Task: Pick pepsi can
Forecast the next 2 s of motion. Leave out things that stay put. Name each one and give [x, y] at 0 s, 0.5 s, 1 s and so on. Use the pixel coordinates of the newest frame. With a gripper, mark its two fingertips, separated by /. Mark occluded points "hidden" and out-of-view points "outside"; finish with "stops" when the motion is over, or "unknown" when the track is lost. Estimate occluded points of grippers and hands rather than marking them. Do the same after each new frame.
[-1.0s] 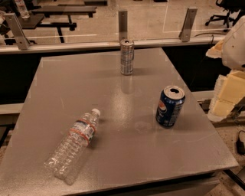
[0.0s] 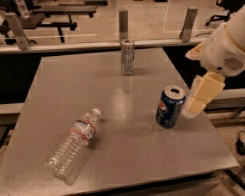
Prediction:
robot gripper: [188, 114]/[186, 56] [179, 121]/[177, 65] [171, 127]/[167, 73] [166, 118]/[163, 83] [164, 108]/[160, 85]

